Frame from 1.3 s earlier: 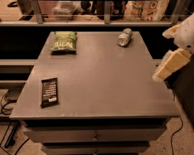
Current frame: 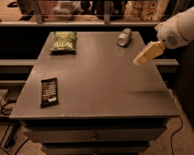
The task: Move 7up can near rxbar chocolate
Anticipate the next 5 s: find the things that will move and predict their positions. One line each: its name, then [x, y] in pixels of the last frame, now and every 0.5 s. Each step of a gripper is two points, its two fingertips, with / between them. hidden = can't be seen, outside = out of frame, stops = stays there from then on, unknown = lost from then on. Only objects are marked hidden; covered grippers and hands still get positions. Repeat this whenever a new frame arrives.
7up can: [125, 37] [125, 37] [125, 37] [125, 37] [125, 37] [125, 37] [125, 37] [125, 37] [122, 37] [120, 36] [120, 35]
robot gripper: [135, 63]/[156, 28] [132, 57]/[150, 31] [128, 52]/[144, 35] [124, 47]/[139, 37] [122, 47]/[137, 37] [121, 48]/[135, 38] [116, 46]/[131, 37] [109, 42]/[125, 35] [106, 40]/[124, 33] [107, 38]/[125, 33] [113, 35]/[125, 32]

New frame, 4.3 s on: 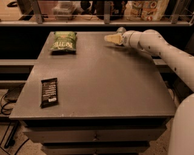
7up can: [120, 36] [120, 35] [118, 35] [116, 33] [112, 31] [108, 30] [105, 33] [98, 41] [90, 50] [79, 61] [68, 71]
robot gripper: [105, 38]/[124, 33] [110, 36]/[125, 32] [113, 35]/[122, 32] [113, 34]/[120, 30] [110, 31]/[115, 27] [106, 31]/[110, 26] [103, 33]/[107, 28] [98, 42]/[101, 36] [92, 52]/[94, 44] [82, 62]/[83, 54] [72, 73]/[72, 64]

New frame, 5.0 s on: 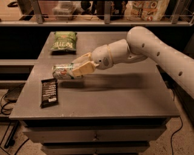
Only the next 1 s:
7up can: [68, 71] [68, 75] [72, 76]
robot gripper: [72, 73]/[72, 64] [72, 76]/[74, 64] [74, 80]/[83, 55]

